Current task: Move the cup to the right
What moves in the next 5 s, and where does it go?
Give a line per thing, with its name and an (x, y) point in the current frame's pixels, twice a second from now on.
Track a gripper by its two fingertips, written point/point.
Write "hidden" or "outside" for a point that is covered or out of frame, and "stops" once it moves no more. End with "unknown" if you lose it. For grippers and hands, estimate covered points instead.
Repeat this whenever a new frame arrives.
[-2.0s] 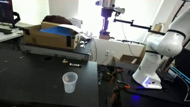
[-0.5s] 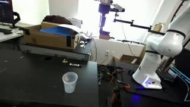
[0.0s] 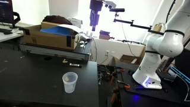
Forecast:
gripper: (90, 26)/(93, 31) (79, 34)/(83, 39) (75, 46)/(80, 51) (76, 53)/(83, 58) (75, 59)/(84, 62) (70, 59)/(80, 63) (69, 58)/(79, 62) (64, 63)/(75, 67) (62, 68)/(74, 72) (61, 69)/(72, 73) (61, 73)/(72, 76)

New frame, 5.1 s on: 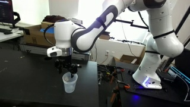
clear plastic cup: (70, 82) (70, 82) (69, 82) (68, 80) (66, 73) (69, 62) (73, 62) (73, 64) (73, 66) (72, 68) (71, 68)
gripper: (61, 73)/(72, 77) (62, 76)/(68, 78) (64, 77)/(65, 77) (62, 76)/(63, 76) (61, 66)/(61, 67) (66, 54)/(67, 55) (72, 56)/(72, 56) (72, 58)/(72, 58) (71, 61)/(71, 61) (70, 62)/(70, 62) (70, 63)/(70, 64)

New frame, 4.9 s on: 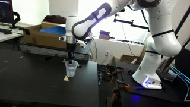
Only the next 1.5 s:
gripper: (70, 63)/(70, 63) (69, 62)/(70, 64) (67, 55)/(69, 59) (74, 51)/(79, 55)

